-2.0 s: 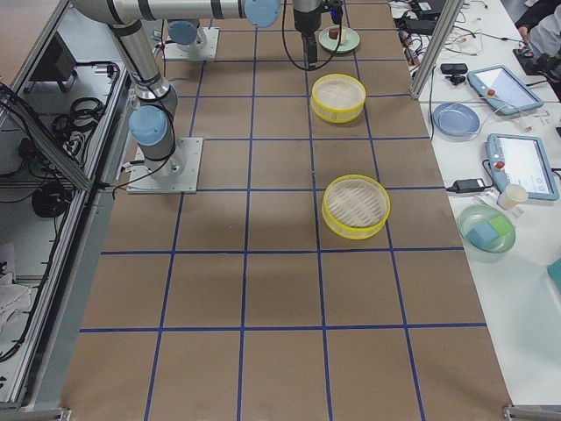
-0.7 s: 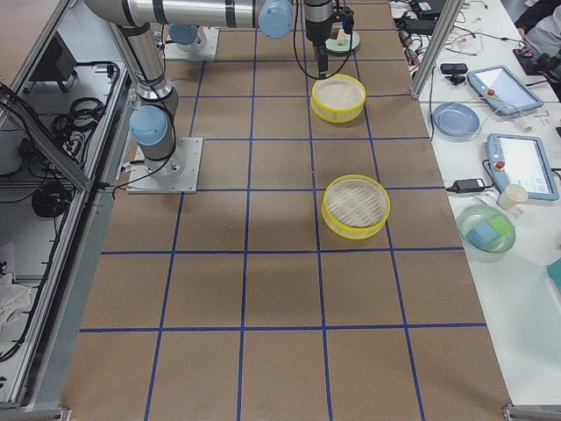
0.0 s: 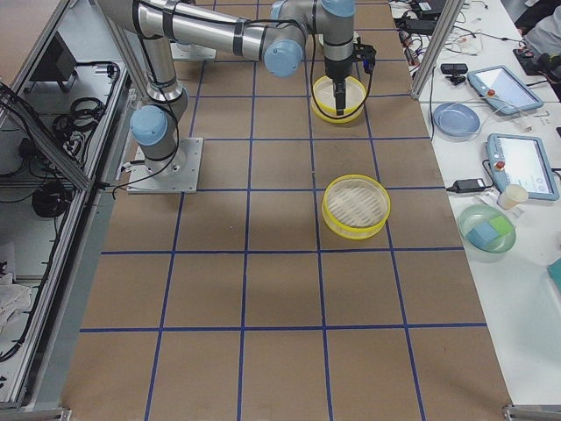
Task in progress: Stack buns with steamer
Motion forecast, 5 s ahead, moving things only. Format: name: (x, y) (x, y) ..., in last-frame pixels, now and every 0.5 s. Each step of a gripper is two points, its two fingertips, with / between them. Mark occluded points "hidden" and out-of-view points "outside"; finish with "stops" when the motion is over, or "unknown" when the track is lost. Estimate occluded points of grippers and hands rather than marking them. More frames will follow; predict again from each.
yellow steamer tray: (356, 206) (356, 206) (356, 206) (356, 206) (356, 206) (355, 206) (355, 207) (354, 207) (352, 208) (350, 208) (351, 193)
white bun: hidden hidden (342, 38) (342, 38) (342, 38) (344, 38) (347, 38) (347, 44) (339, 65) (330, 85) (330, 86)
robot's left gripper: outside/(317, 3) (328, 7)/(329, 17) (338, 21)/(337, 32) (339, 34)/(338, 43) (340, 41)/(339, 43) (345, 33)/(344, 34) (349, 31)/(350, 32) (348, 49)/(348, 50) (336, 72)/(337, 73) (329, 82)/(330, 83) (328, 74)/(336, 78)
robot's right gripper: (338, 94)/(340, 113) (343, 131)/(345, 152) (350, 163)/(352, 186) (356, 196)/(360, 220) (357, 214)/(362, 239) (357, 221)/(362, 243) (355, 225)/(361, 244) (356, 230)/(359, 241) (356, 233)/(358, 238) (357, 233)/(358, 235) (356, 217)/(357, 220)

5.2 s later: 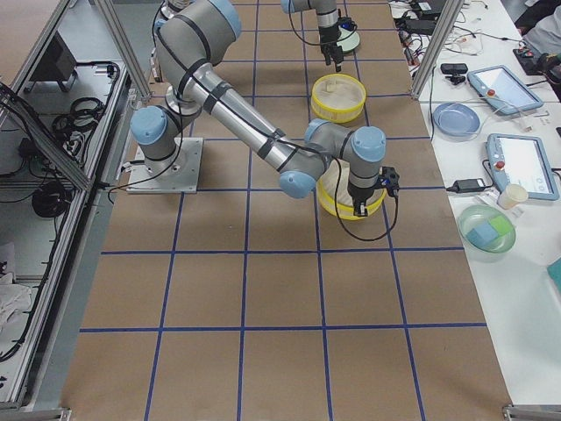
yellow steamer tray: (352, 188) (354, 143) (356, 99) (344, 86) (339, 82) stops
robot's left gripper: (330, 62)/(340, 68) (334, 31)/(339, 41) (332, 22)/(336, 33) (327, 29)/(331, 40) (326, 35)/(329, 44) (328, 40)/(329, 42) (333, 36)/(334, 37) (339, 30)/(339, 31) (342, 26)/(343, 27) stops
robot's right gripper: (358, 208)/(358, 210) (364, 170)/(365, 172) (358, 120)/(358, 121) (342, 94)/(342, 96) (338, 96)/(338, 98) (339, 99)/(339, 100) stops

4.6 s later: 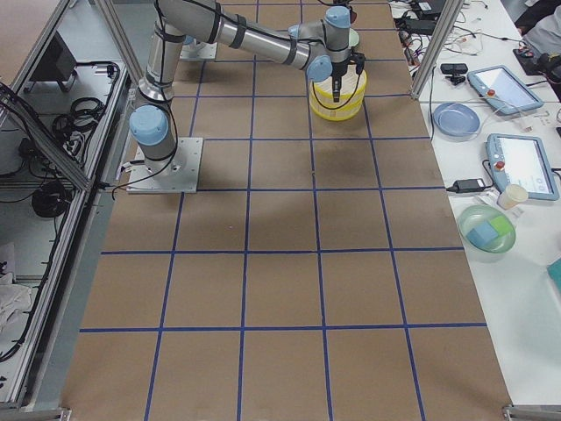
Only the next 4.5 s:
robot's left gripper: (344, 28)/(345, 29) (346, 28)/(347, 29) (346, 38)/(348, 38) (338, 60)/(340, 61) (332, 72)/(335, 73) (330, 63)/(343, 66) (336, 42)/(347, 48) (334, 14)/(341, 23) outside outside
robot's right gripper: (336, 100)/(336, 102) (338, 98)/(338, 103) (338, 80)/(338, 95) (311, 58)/(310, 73) (298, 45)/(295, 60) (299, 45)/(296, 60) (304, 48)/(302, 63) (307, 48)/(307, 64) stops

